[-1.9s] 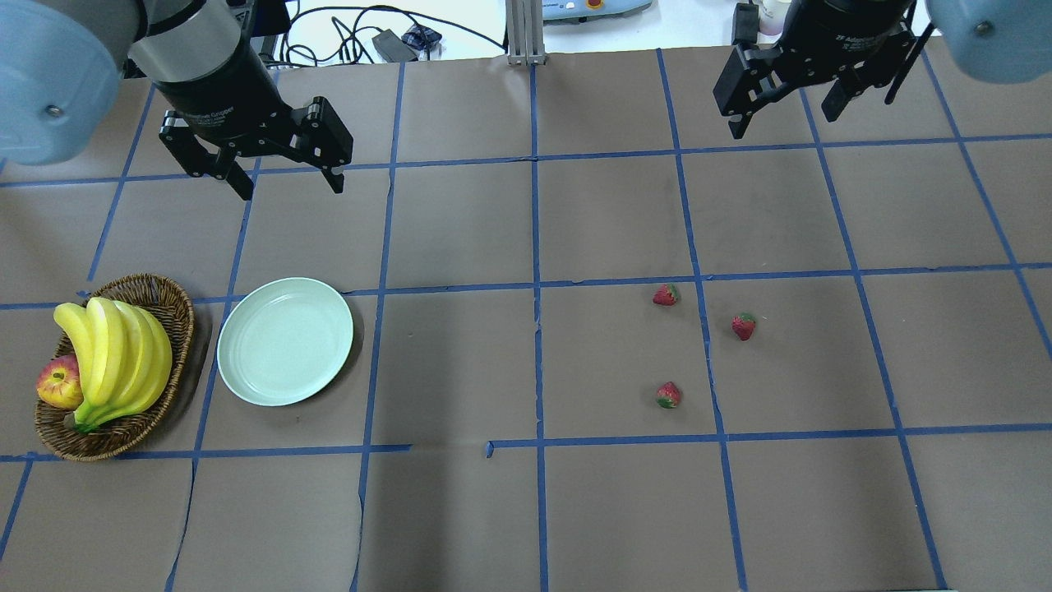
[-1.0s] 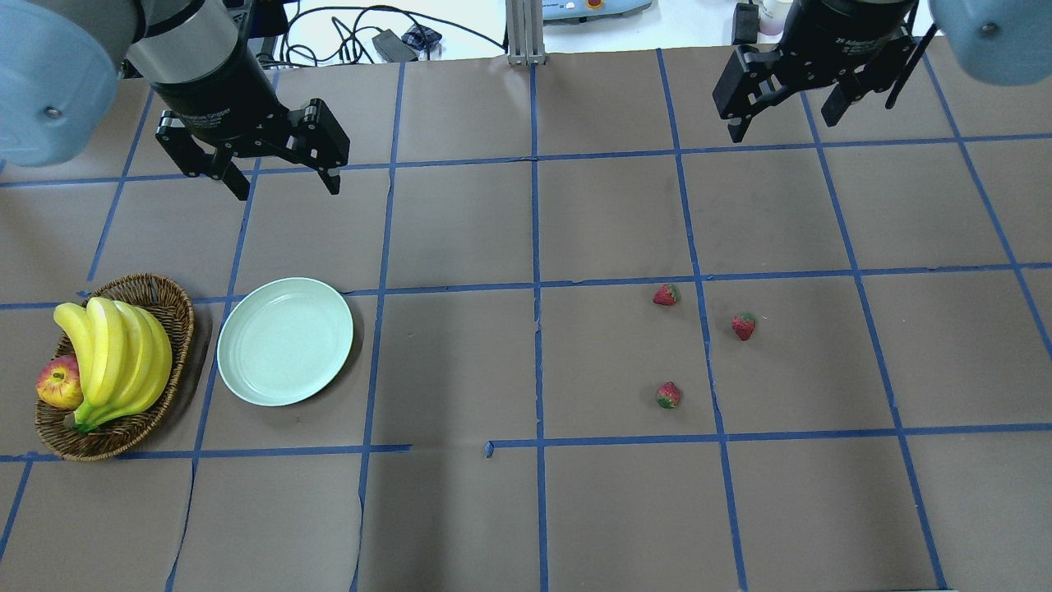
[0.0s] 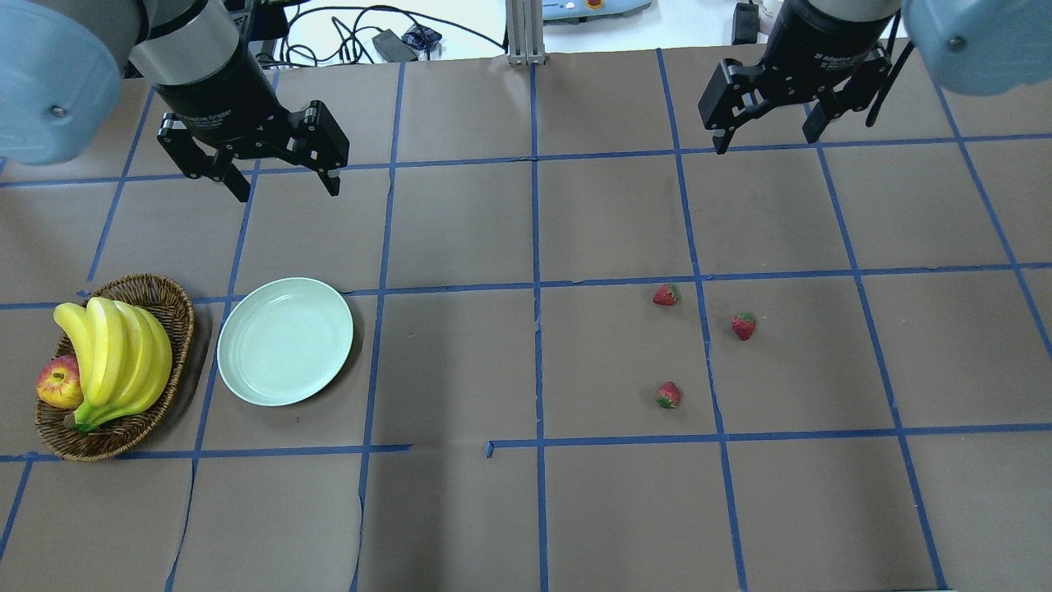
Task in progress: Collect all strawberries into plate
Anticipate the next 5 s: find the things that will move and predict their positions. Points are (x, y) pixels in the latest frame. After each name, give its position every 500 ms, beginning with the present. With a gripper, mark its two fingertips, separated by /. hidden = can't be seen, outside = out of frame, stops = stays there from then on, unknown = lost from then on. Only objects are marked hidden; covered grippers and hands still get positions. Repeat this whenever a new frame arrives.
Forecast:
red strawberry: (743, 326) (743, 326) (743, 326) (743, 326) (743, 326) (740, 324) (668, 293) (595, 288) (523, 327) (507, 337) (507, 337)
robot's right gripper: (721, 147)/(805, 137) (703, 217)/(773, 207) (702, 292)/(763, 283) (716, 327)/(771, 317) (724, 337)/(763, 330) (737, 329)/(758, 324) (672, 291)/(692, 288) (528, 308)/(549, 307) (487, 339)/(517, 336) (545, 304)/(605, 294) (641, 304)/(696, 288)

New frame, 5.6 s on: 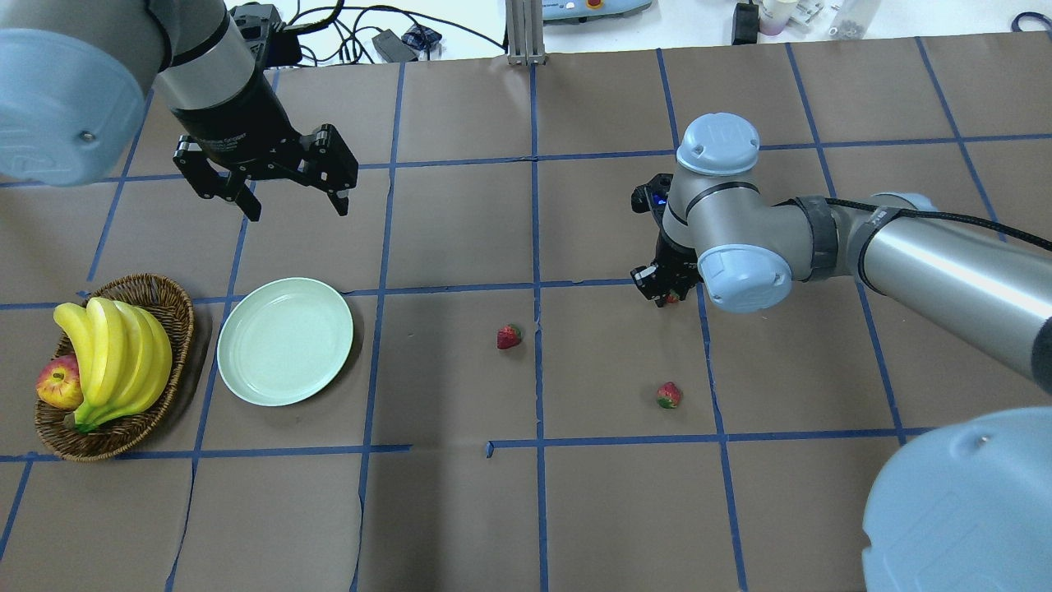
red strawberry: (667, 296) (604, 283) (495, 306) (483, 328) (470, 349) stops
red strawberry: (669, 395) (669, 395) (669, 395) (669, 395) (669, 395) (669, 395) (669, 395) (660, 395) (591, 349) (504, 367) (499, 374)
robot's right gripper: (658, 299)/(683, 292) (588, 285)/(608, 282) (463, 327)/(484, 326) (458, 354)/(482, 353) (486, 327)/(549, 324) (597, 379)/(657, 367) (626, 398)/(684, 387) (642, 396)/(672, 391) (580, 348)/(601, 346) (490, 366)/(511, 366) (485, 353)/(534, 351)

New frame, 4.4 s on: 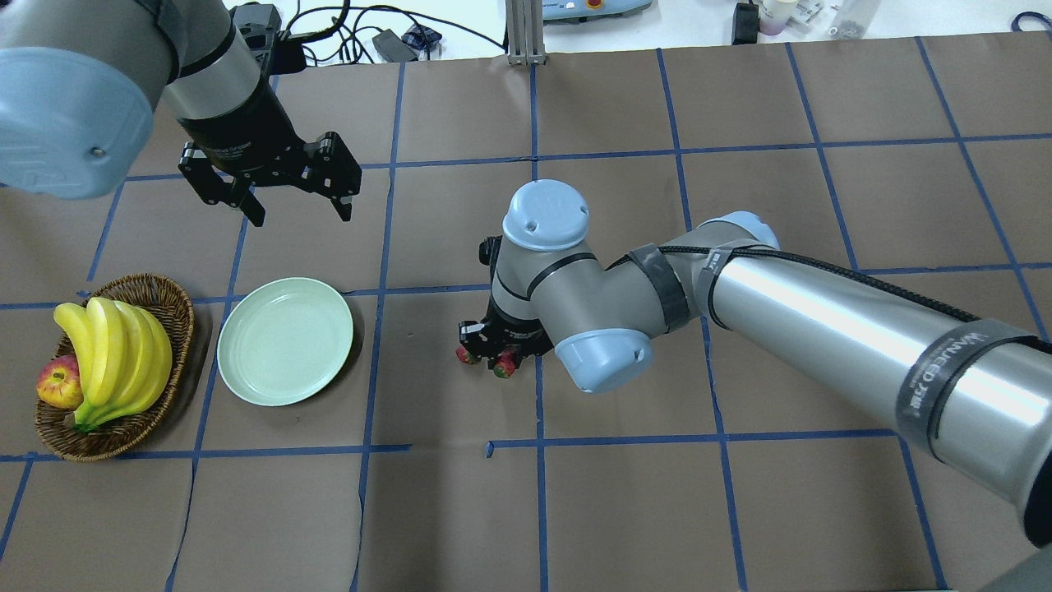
red strawberry: (468, 352) (468, 352) (468, 352) (468, 352) (468, 352) (468, 352) (468, 352) (468, 352) (468, 352) (456, 348) (428, 327)
robot's left gripper: (265, 220)/(345, 215) (265, 221)/(345, 215) (278, 224)/(356, 219) (310, 233)/(385, 231) (312, 235)/(387, 232) (330, 234)/(403, 230) (395, 267)/(461, 260) (418, 324)/(478, 317) (429, 358)/(481, 353) (446, 359)/(468, 357) (413, 328)/(429, 327)
robot's right gripper: (496, 361)/(517, 361) (483, 364)/(521, 363) (555, 266)/(620, 266) (654, 136)/(726, 138) (704, 184)/(782, 178) (735, 207)/(824, 194) (716, 159)/(803, 149) (705, 161)/(790, 152) stops

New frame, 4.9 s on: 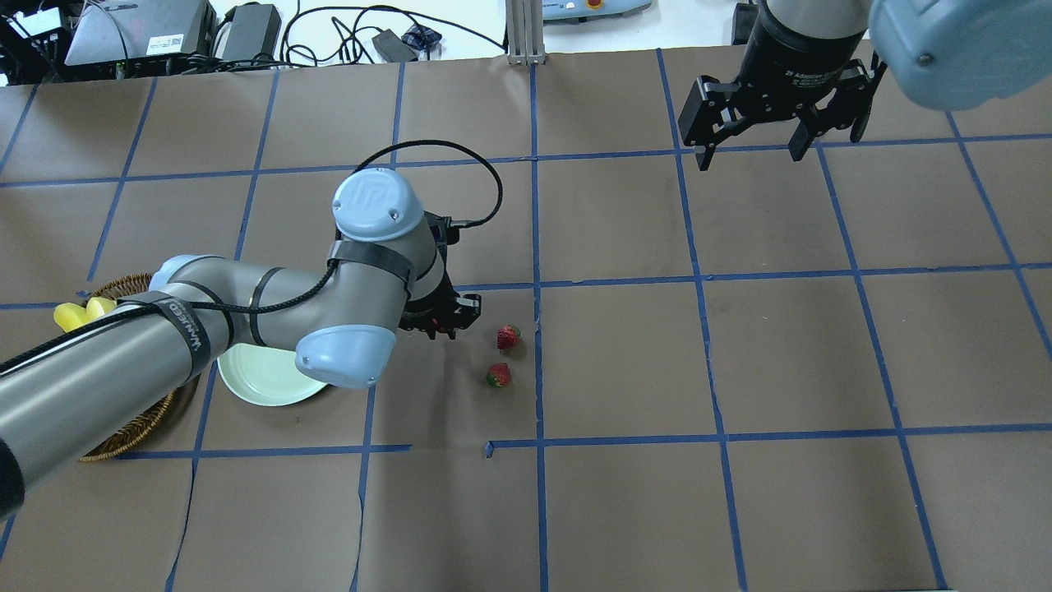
red strawberry: (439, 326) (343, 338) (308, 357) hidden (307, 363) hidden hidden (307, 362) (307, 364) (306, 369) (328, 354)
red strawberry: (498, 375) (498, 375) (498, 375) (498, 375) (498, 375) (498, 375) (498, 375) (447, 339) (383, 325) (326, 338) (302, 339)
robot's left gripper: (426, 330)/(442, 330) (318, 333)/(335, 334) (289, 355)/(335, 356) (373, 334)/(435, 339) (445, 342)/(502, 348) (473, 362)/(524, 369) (487, 369)/(509, 373) (457, 340)/(477, 343) (338, 303)/(358, 307) (292, 328)/(320, 333) (343, 293)/(404, 297)

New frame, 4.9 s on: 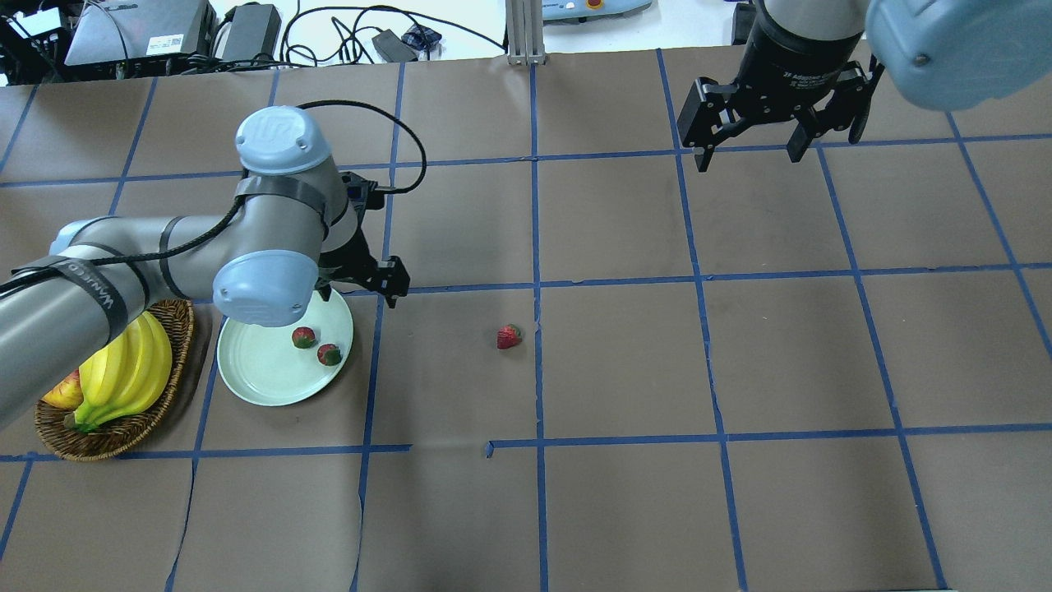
red strawberry: (508, 337) (508, 337) (508, 337) (506, 336) (418, 307) (338, 303) (286, 321) (267, 312) stops
robot's left gripper: (329, 297)/(388, 303) (439, 294)/(499, 287) (475, 329)/(531, 323) (492, 333)/(517, 331) (424, 300)/(445, 300) (293, 302)/(314, 305) (263, 317)/(290, 321) (287, 239)/(353, 240) (284, 180)/(363, 182) stops

